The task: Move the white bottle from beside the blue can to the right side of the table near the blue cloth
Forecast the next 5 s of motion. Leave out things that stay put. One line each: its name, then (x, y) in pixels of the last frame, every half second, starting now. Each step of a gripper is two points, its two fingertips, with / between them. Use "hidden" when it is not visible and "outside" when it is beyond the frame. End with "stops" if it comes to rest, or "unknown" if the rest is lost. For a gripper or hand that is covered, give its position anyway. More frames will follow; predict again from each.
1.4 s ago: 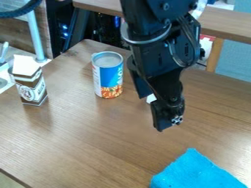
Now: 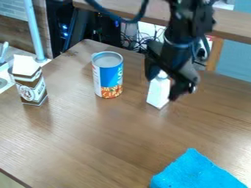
white bottle with silver cap: (159, 91) (159, 91) (158, 90) (158, 90) (157, 90) (156, 89) (157, 85) (178, 88) (209, 99) (235, 111) (244, 129)
black robot gripper: (149, 80)/(172, 100) (143, 65)/(166, 77) (141, 68)/(164, 78) (141, 75)/(163, 85) (141, 83)/(162, 93) (142, 87)/(159, 95) (144, 84)/(160, 91) (164, 86)/(180, 94) (193, 96)/(210, 105) (219, 107)/(236, 118) (229, 124)/(246, 139)

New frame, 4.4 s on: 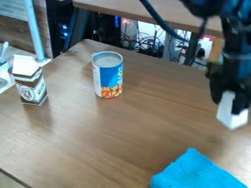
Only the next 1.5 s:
white bottle with silver cap: (233, 107) (242, 125) (242, 132) (242, 132)
black robot gripper: (216, 104)/(235, 114) (227, 120)/(244, 134) (224, 124)/(246, 144) (221, 107)/(246, 129)

